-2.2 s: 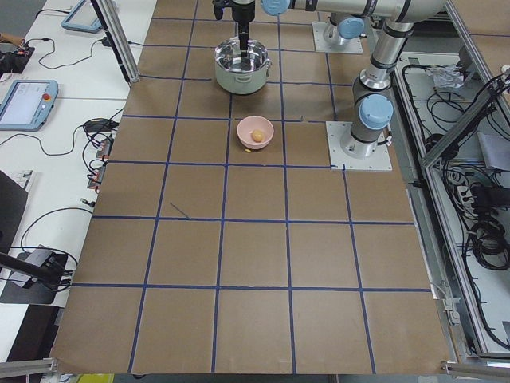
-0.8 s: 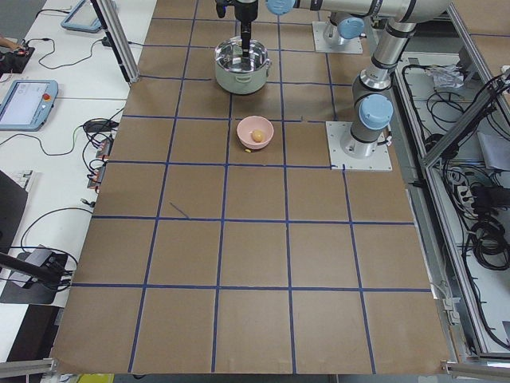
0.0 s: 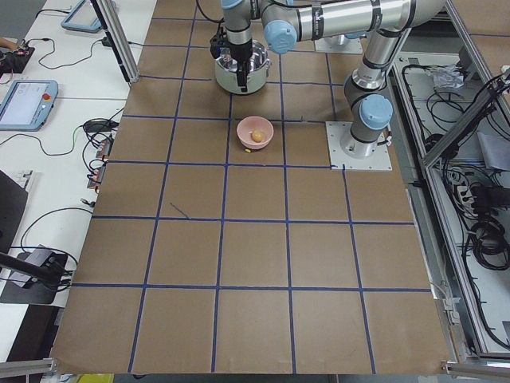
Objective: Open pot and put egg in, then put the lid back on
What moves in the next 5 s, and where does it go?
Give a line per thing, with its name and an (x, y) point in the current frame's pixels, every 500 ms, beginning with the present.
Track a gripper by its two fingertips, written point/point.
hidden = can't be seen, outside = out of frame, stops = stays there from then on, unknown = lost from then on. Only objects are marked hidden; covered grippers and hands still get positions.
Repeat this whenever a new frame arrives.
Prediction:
glass pot lid: (241, 53) (241, 53) (241, 53) (242, 48) (242, 37) (242, 27) (244, 17) (245, 7) (245, 1) stops
robot's left gripper: (245, 91)/(247, 74) (249, 118)/(253, 100) (247, 135)/(252, 118) (249, 138)/(253, 122) (255, 139)/(257, 123) (258, 141)/(260, 124) (258, 143)/(261, 126) stops
robot's right gripper: (247, 9)/outside (240, 34)/(242, 23) (237, 46)/(239, 36) (238, 50)/(239, 40) (238, 48)/(238, 42) (239, 26)/(239, 19) (243, 5)/outside outside outside outside outside

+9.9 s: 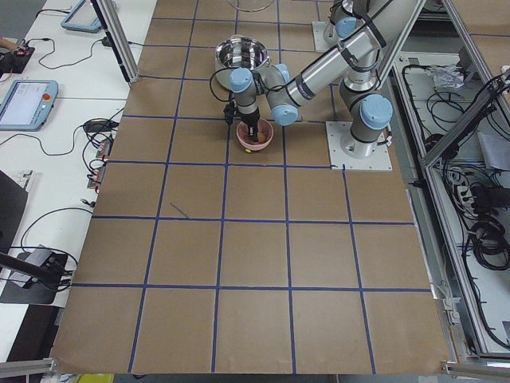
brown egg: (259, 137) (256, 130) (251, 117) (244, 97) (236, 67) (234, 54) (238, 57) (239, 60) (240, 63) (242, 62) (245, 60)
robot's left gripper: (256, 141)/(256, 133) (254, 136)/(254, 128) (247, 122)/(248, 113) (240, 100)/(241, 92) (228, 66)/(228, 58) (228, 54)/(228, 47) (234, 62)/(234, 54) (238, 68)/(238, 61) (236, 63)/(235, 51) (228, 52)/(227, 38) (234, 58)/(233, 42)
robot's right gripper: outside outside outside outside outside outside outside outside outside outside (242, 2)/outside

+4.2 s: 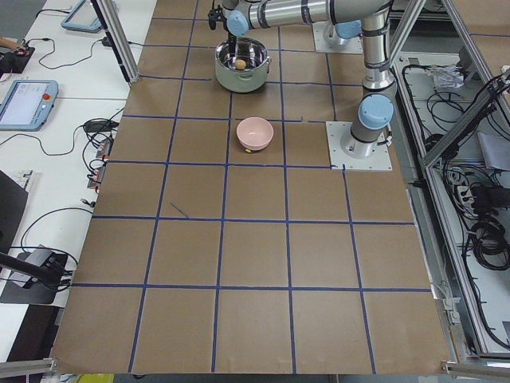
glass pot lid: hidden hidden hidden (236, 32) (237, 38) (238, 45) (240, 51) stops
brown egg: (240, 64) (243, 62) (246, 60) stops
robot's right gripper: outside outside (238, 9)/(237, 3) (233, 27)/(233, 21) (233, 38)/(234, 32) (233, 43)/(234, 38) (236, 47)/(237, 42) (237, 48)/(238, 43) (237, 48)/(238, 42) (237, 48)/(238, 41) (234, 41)/(235, 33)

